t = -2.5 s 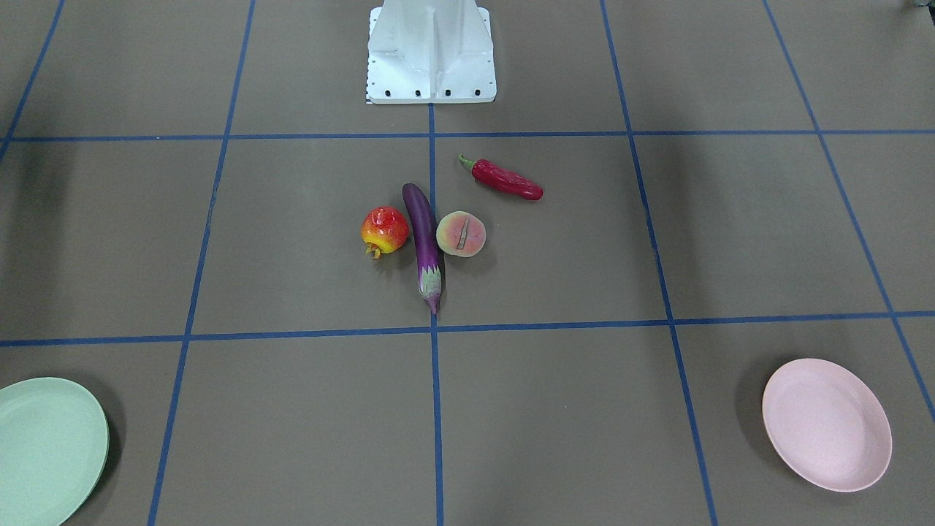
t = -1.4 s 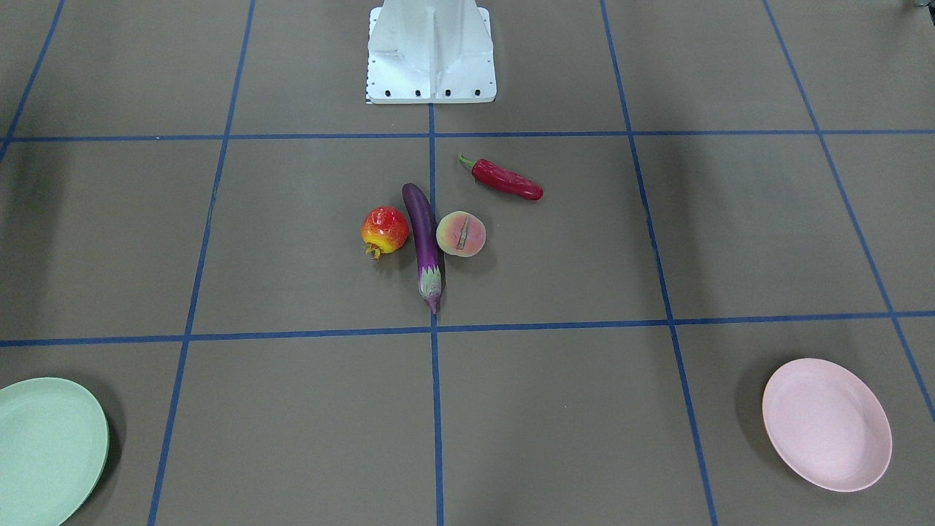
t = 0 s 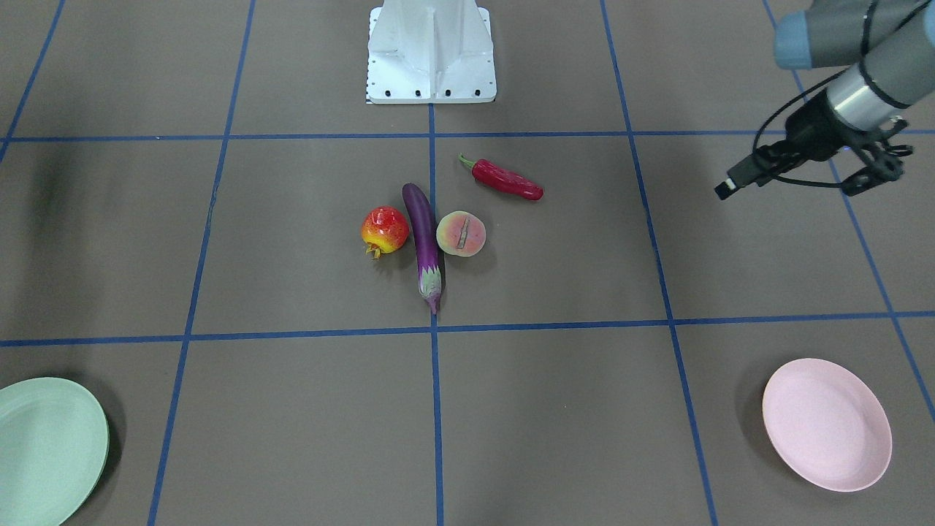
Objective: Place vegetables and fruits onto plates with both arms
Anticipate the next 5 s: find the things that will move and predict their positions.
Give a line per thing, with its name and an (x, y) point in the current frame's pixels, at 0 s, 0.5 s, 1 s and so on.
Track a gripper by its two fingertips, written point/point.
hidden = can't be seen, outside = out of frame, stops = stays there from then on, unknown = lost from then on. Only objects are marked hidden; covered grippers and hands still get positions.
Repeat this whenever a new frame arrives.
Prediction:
red chili pepper: (505, 178) (505, 178) (505, 178) (505, 178) (509, 180) (515, 183) (521, 186) (537, 199) (561, 221) (587, 241) (623, 257)
robot's left gripper: (750, 185)/(715, 196) (623, 164)/(591, 186) (559, 150)/(531, 178) (525, 161)/(500, 193) (521, 162)/(495, 194) (508, 167)/(491, 190) (507, 175)/(499, 187) (546, 207)/(537, 219) (575, 230)/(564, 241) (574, 231)/(564, 242) (584, 236)/(574, 247)
robot's right gripper: outside (112, 248)/(60, 257) (235, 254)/(184, 256) (286, 242)/(237, 241) (302, 236)/(253, 235) (312, 230)/(263, 230) (329, 219)/(281, 218) (362, 212)/(316, 209) (389, 210)/(344, 207) (395, 222)/(350, 218) (397, 232)/(352, 227)

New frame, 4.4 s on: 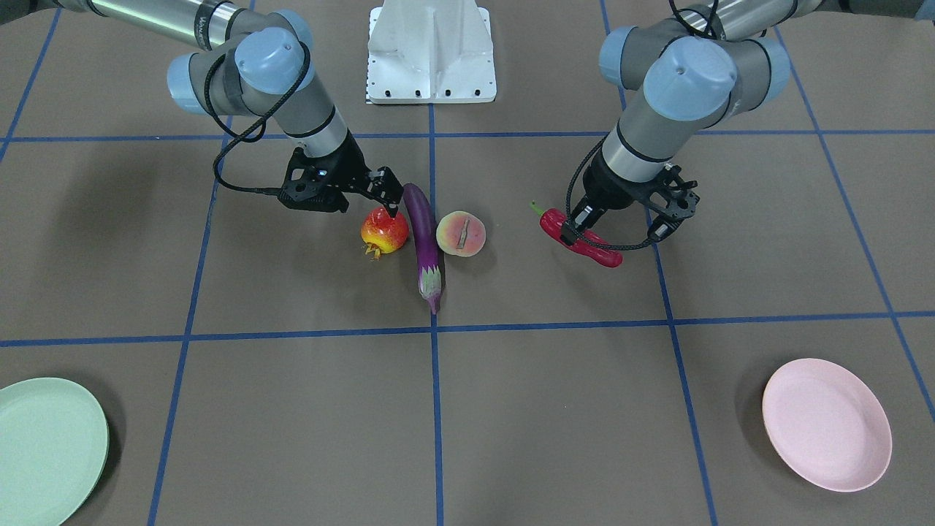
red chili pepper: (580, 238) (615, 254) (651, 270) (747, 316) (797, 359) (816, 399) (835, 439) stops
red-yellow pomegranate: (384, 231) (383, 231) (381, 231) (365, 250) (290, 295) (181, 355) (71, 415) hidden hidden hidden hidden
robot's left gripper: (575, 232)/(564, 242) (578, 232)/(567, 243) (642, 260)/(630, 271) (742, 308)/(728, 318) (815, 370)/(800, 380) (859, 423)/(844, 435) (885, 426)/(846, 459) (854, 420)/(810, 459) (692, 374)/(655, 416) (529, 309)/(494, 352) (467, 275)/(422, 302)
robot's right gripper: (395, 219)/(350, 215) (396, 231)/(351, 226) (396, 234)/(361, 229) (391, 244)/(355, 239) (312, 296)/(275, 288) (183, 369)/(141, 357) (86, 427)/(40, 413) (4, 458)/outside outside outside (21, 457)/outside

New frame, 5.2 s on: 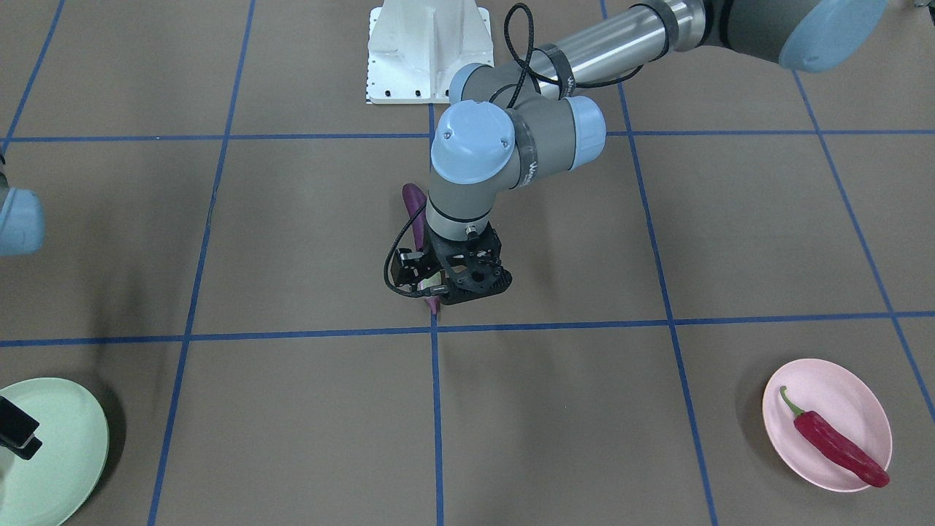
purple eggplant: (424, 244) (424, 244) (421, 243) (413, 238) (425, 235) (485, 233) (546, 232) (609, 242) (678, 291) (748, 339) (800, 374)
robot's left gripper: (467, 279)/(413, 291) (452, 273)/(399, 271) (450, 271)/(402, 270) (429, 265)/(410, 266) (398, 245)/(380, 246) (437, 258)/(417, 260) (552, 258)/(534, 259) (671, 287)/(655, 291) (760, 338)/(745, 344) (799, 378)/(785, 386) (833, 399)/(818, 409)
robot's right gripper: (32, 452)/outside (45, 448)/outside (80, 451)/(23, 435) (144, 430)/(90, 411) (223, 391)/(171, 376) (314, 332)/(263, 323) (401, 261)/(355, 257) (450, 233)/(405, 228) (480, 230)/(436, 223) (489, 238)/(446, 229) (488, 238)/(446, 228)

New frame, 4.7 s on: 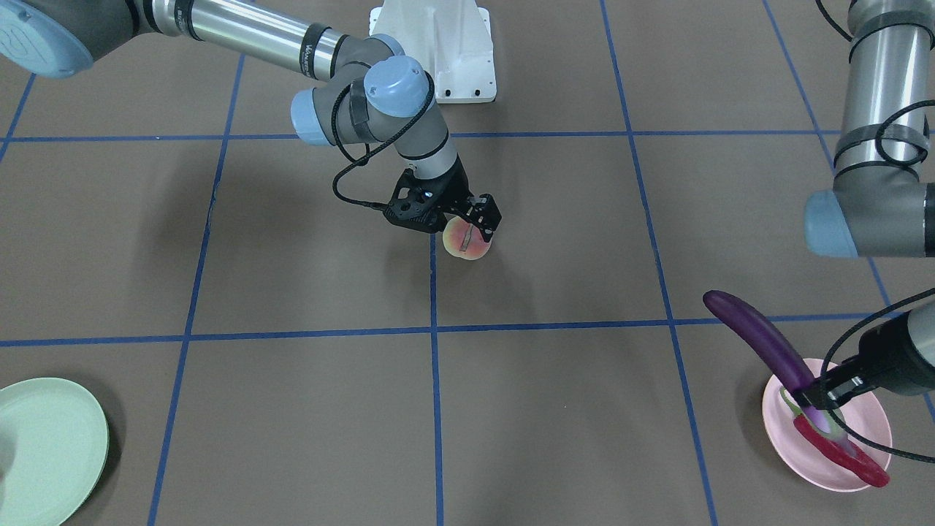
purple eggplant: (780, 362) (818, 384) (837, 393) (857, 403) (868, 409) (860, 410) (855, 412) (859, 415) stops
pink peach: (466, 237) (467, 235) (363, 299) (257, 364) (159, 416) (81, 434) (26, 445) (39, 439) stops
robot's left gripper: (813, 391)/(799, 400) (856, 410)/(841, 421) (898, 428)/(882, 439) (919, 430)/(898, 444) outside/(907, 460) outside/(888, 469) (907, 399)/(854, 441) (874, 266)/(822, 287) (866, 183)/(810, 189) (909, 159)/(847, 155) outside/(883, 143)
robot's right gripper: (488, 239)/(446, 229) (487, 238)/(449, 229) (447, 283)/(407, 270) (279, 383)/(235, 362) (115, 445)/(69, 423) (51, 456)/(4, 433) (35, 450)/outside (29, 408)/outside (36, 299)/outside outside outside

